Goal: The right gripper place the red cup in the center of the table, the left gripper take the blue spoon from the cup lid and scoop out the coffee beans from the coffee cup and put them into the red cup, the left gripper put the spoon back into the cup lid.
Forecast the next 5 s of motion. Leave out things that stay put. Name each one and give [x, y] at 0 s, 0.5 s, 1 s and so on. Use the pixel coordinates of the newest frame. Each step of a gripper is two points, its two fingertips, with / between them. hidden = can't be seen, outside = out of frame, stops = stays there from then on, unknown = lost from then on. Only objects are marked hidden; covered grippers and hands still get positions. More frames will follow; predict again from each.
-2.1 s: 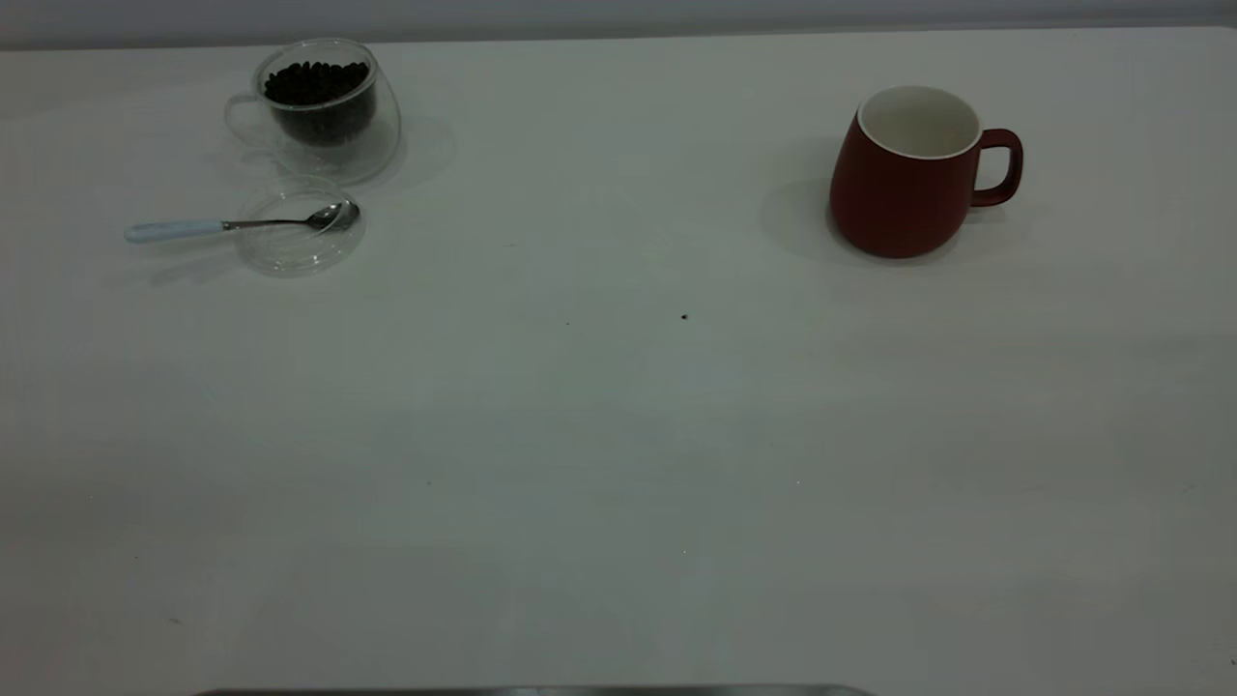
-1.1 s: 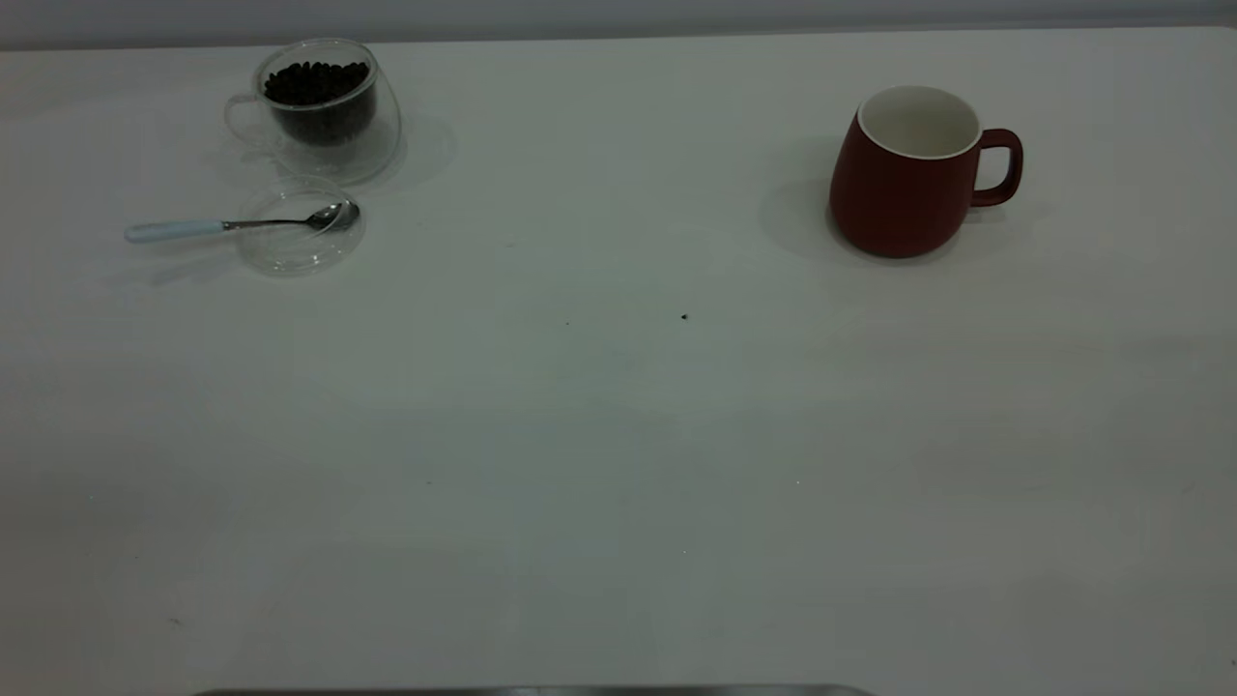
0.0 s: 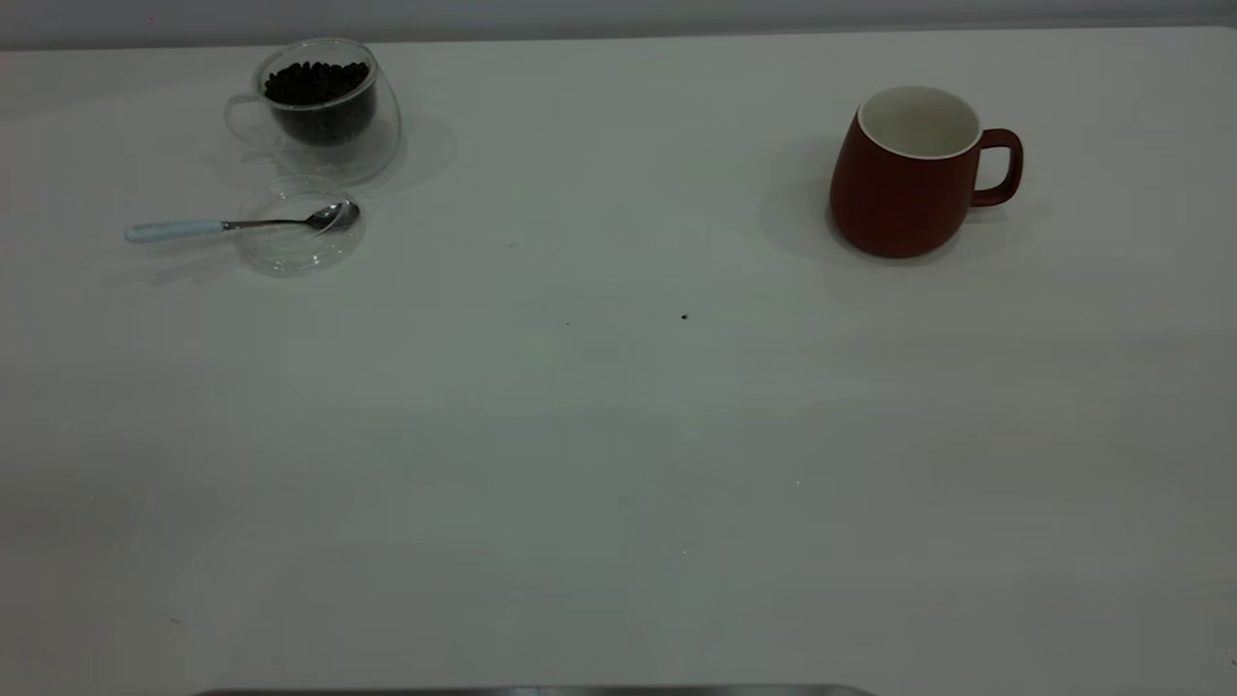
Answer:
red cup: [912, 172] [912, 172] [912, 172] [912, 172] [912, 172] [912, 172] [912, 172] [912, 172] [908, 174] [844, 180] [777, 180]
robot's right gripper: outside outside outside outside outside [1020, 113]/[1092, 120] [1076, 197]/[1133, 172] [1026, 133]/[1084, 117] [998, 142]/[1056, 134] [918, 187]/[972, 177] [838, 206]/[890, 191]

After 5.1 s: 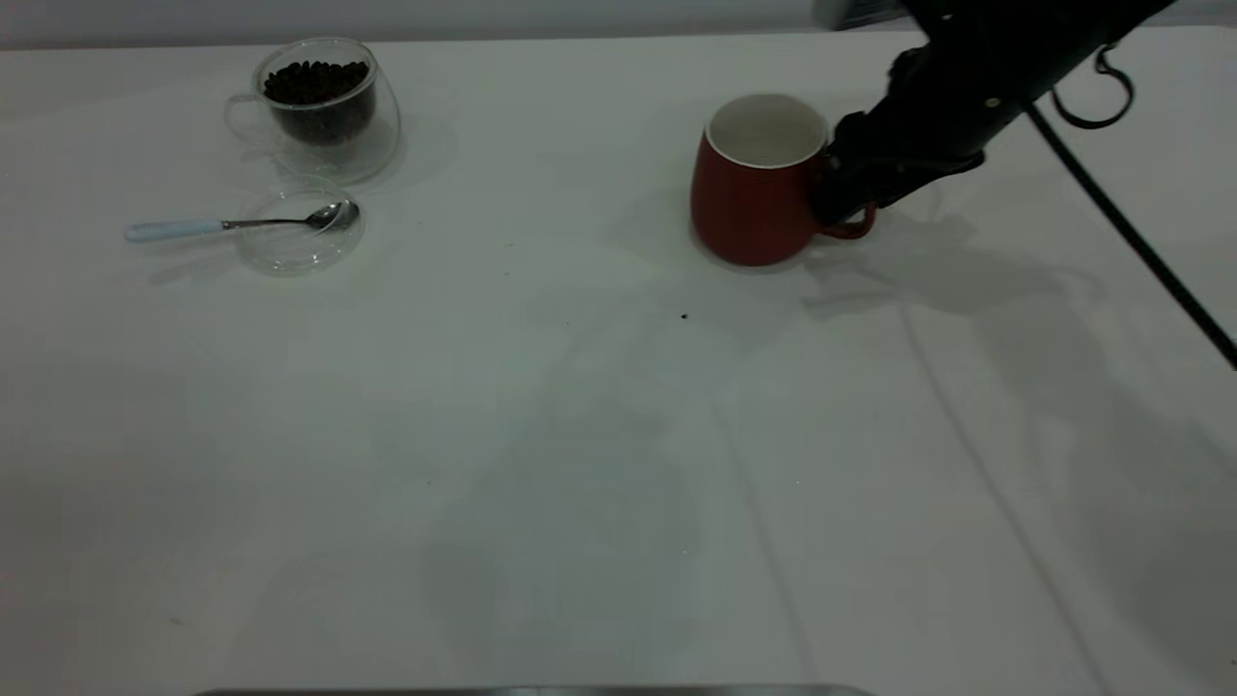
red cup: [767, 180] [742, 175] [710, 172] [677, 176] [660, 186] stops
robot's right gripper: [824, 209]/[876, 193] [764, 216]/[815, 190] [728, 225]/[778, 196] [666, 246]/[718, 215] [610, 270]/[662, 236] [580, 280]/[632, 243] [705, 249]/[754, 232] outside outside outside outside

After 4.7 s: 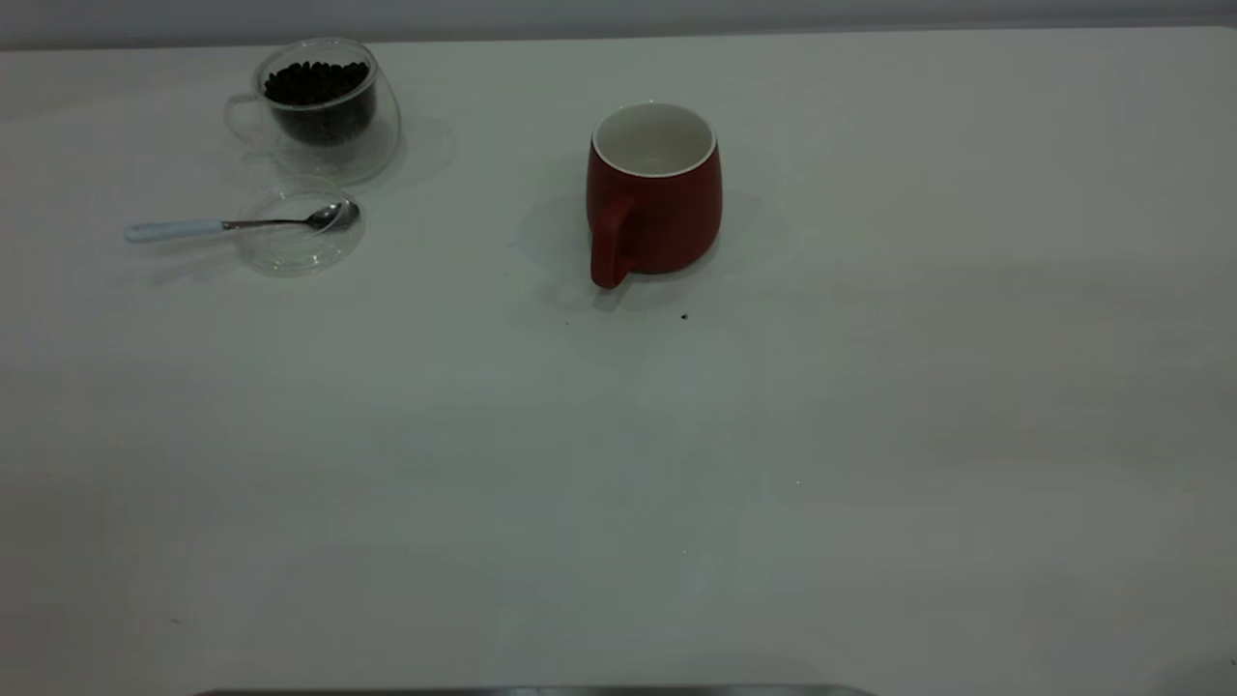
robot's left gripper: outside outside outside outside outside outside outside outside outside outside [35, 221]/[86, 192]

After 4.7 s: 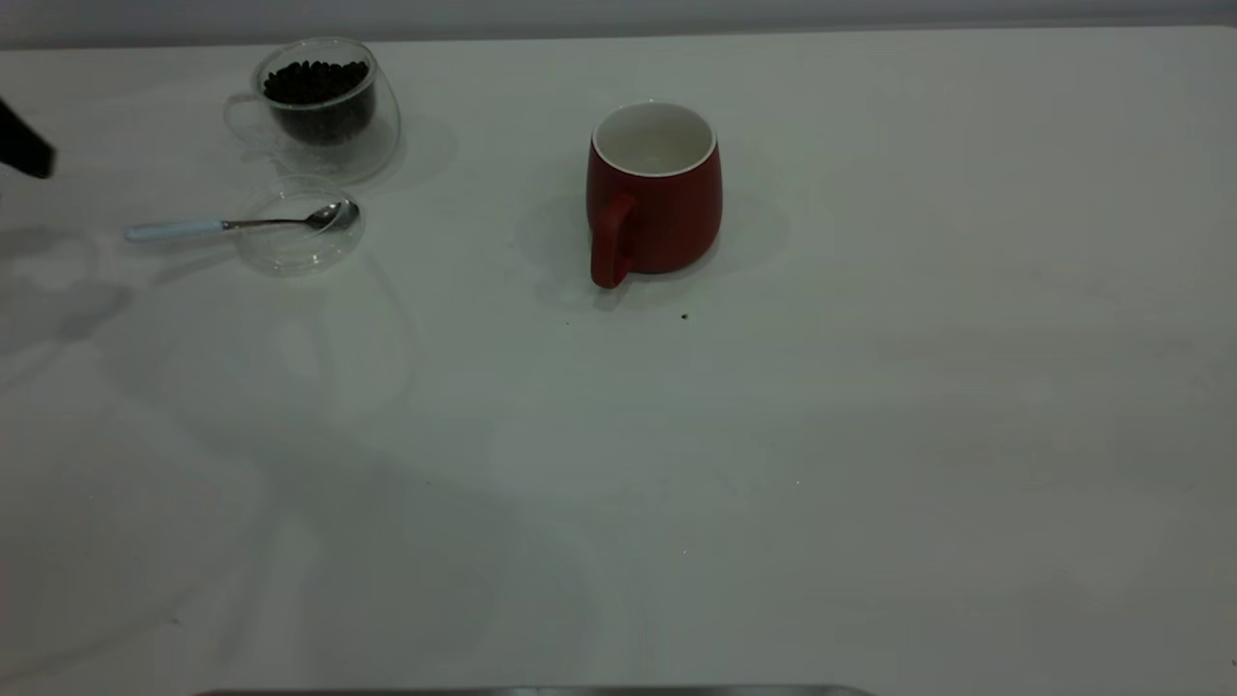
robot's left gripper: outside/[46, 162] [49, 224]/[99, 192] [83, 258]/[130, 220] [123, 257]/[161, 210] [142, 272]/[177, 227] [155, 241]/[179, 204] [163, 233]/[180, 204] [165, 238]/[181, 210] [164, 243]/[186, 204] [171, 281]/[195, 241] [174, 268]/[196, 227]

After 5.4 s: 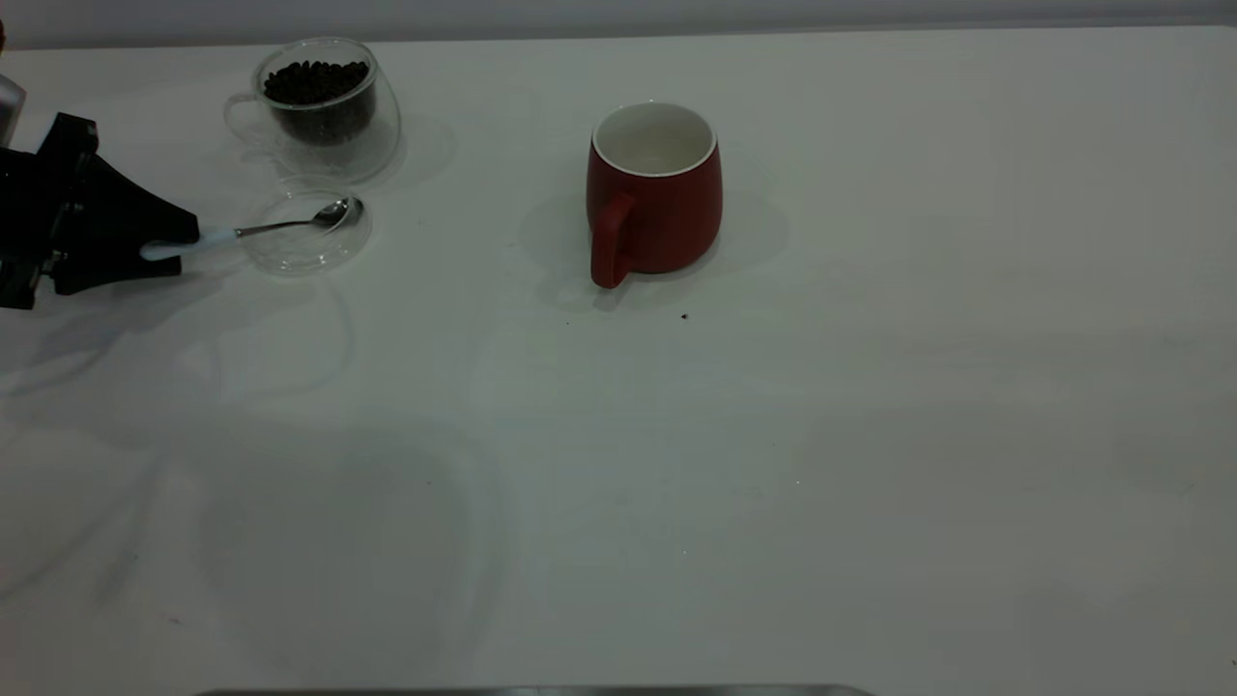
blue-handled spoon: [255, 230] [257, 215] [265, 193] [250, 189] [216, 78] [193, 31] [196, 67] [211, 80] [226, 93] [207, 80] [200, 57]
clear glass lid: [307, 232] [315, 228] [332, 226] [354, 226] stops
robot's left gripper: [176, 263]/[194, 231] [189, 240]/[194, 227] [195, 202]/[198, 189] [183, 207]/[187, 193] [117, 75]/[121, 61] outside [124, 78]/[129, 65] [138, 83]/[143, 70] [158, 97]/[163, 83] [134, 86]/[137, 72] [117, 79]/[119, 64]

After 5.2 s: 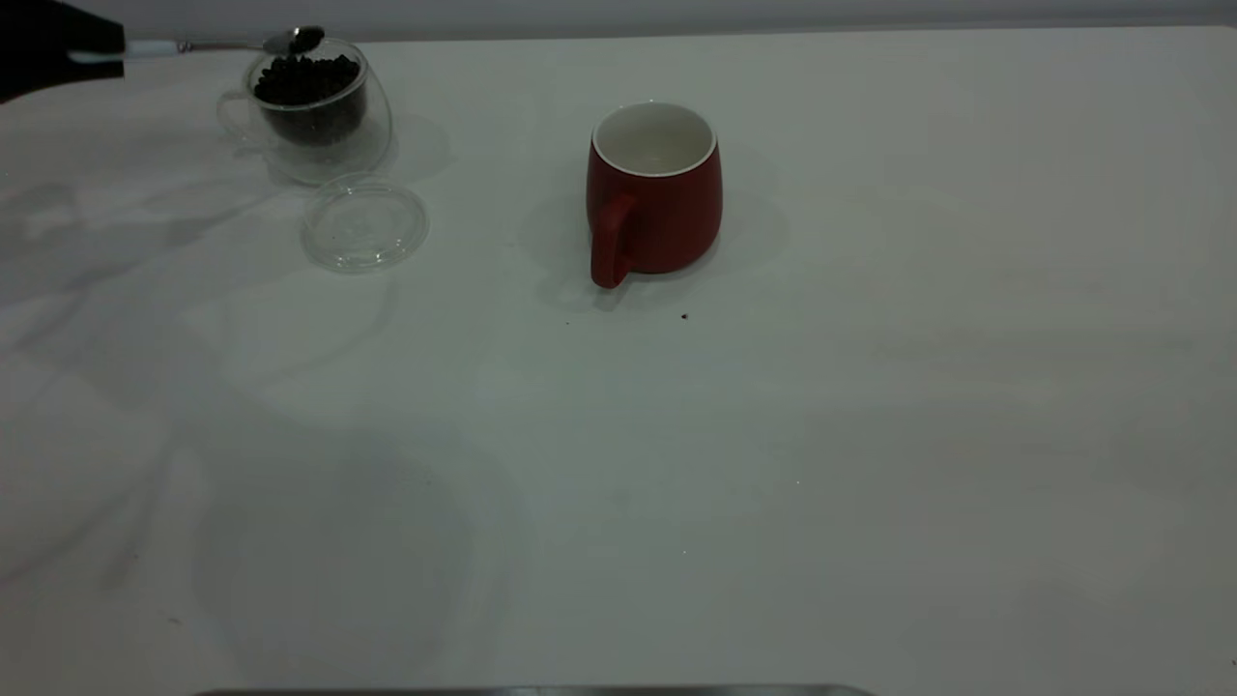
blue-handled spoon: [197, 46] [242, 39] [344, 43] [416, 63] [488, 83] [548, 100] [561, 106] [564, 102] hidden [158, 135] [243, 195]
robot's left gripper: [116, 64]/[116, 47] [138, 51]/[138, 35] [259, 53]/[260, 37] [346, 61]/[348, 45] [418, 73]/[421, 57] [469, 95]/[476, 83] [495, 100]/[502, 95] [471, 48]/[478, 41] outside [86, 161]/[91, 147] [159, 189]/[163, 176]

